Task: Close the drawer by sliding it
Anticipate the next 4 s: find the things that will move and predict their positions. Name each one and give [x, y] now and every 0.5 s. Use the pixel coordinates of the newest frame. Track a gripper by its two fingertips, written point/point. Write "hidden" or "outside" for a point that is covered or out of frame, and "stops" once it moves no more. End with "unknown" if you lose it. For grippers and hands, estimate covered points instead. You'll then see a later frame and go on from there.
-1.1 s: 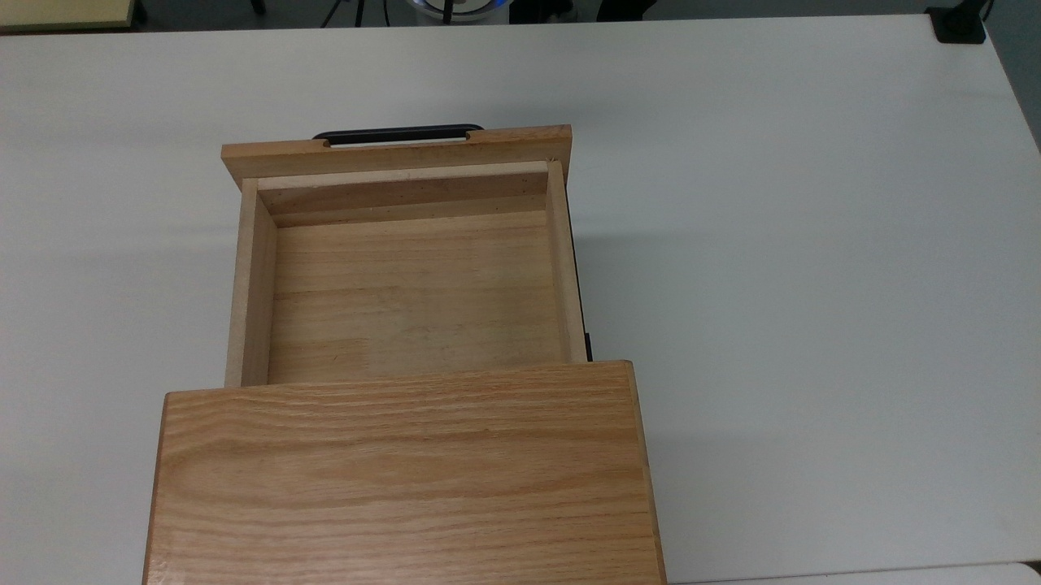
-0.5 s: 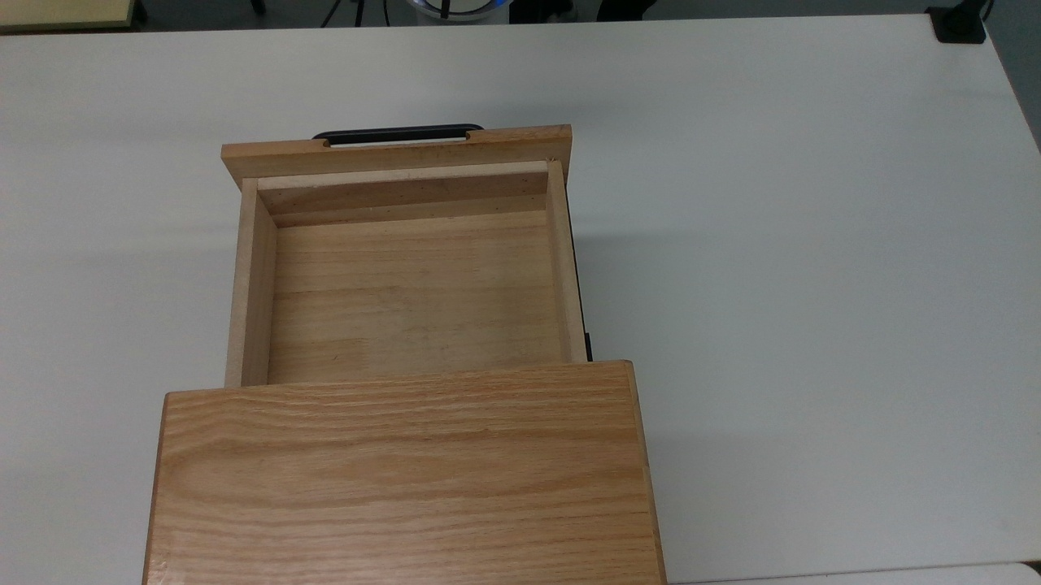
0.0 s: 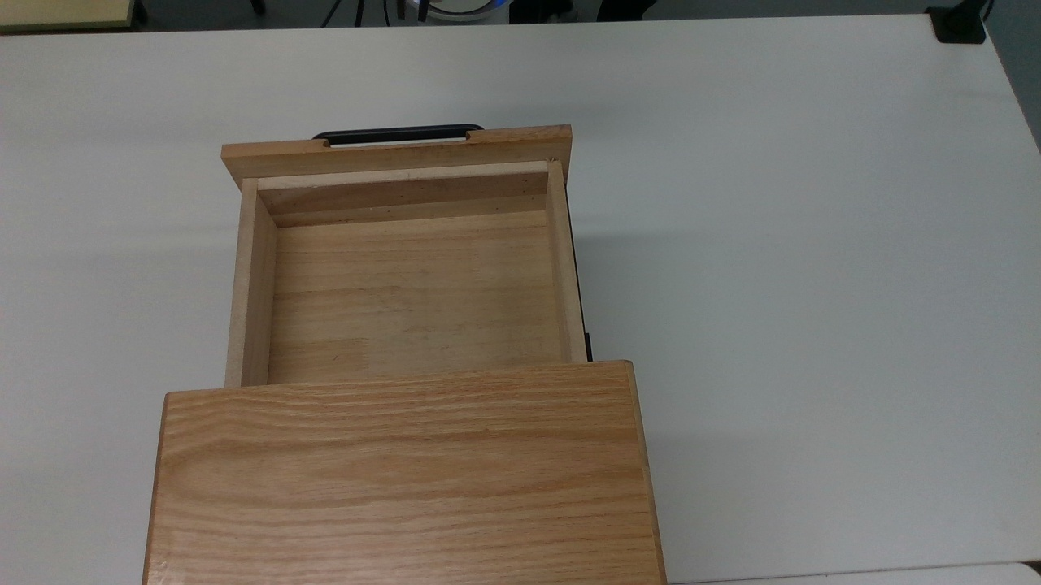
wooden drawer with black handle: [408, 273] [408, 273] [408, 324] [410, 414] [412, 490] [412, 507] stops
gripper: [408, 17]/[427, 19] [417, 79]/[425, 79] [415, 186]/[423, 186] [405, 275]/[413, 276] [422, 358]/[430, 359] [416, 378]/[424, 380] [411, 337]/[423, 338] [404, 138]/[474, 142] unknown

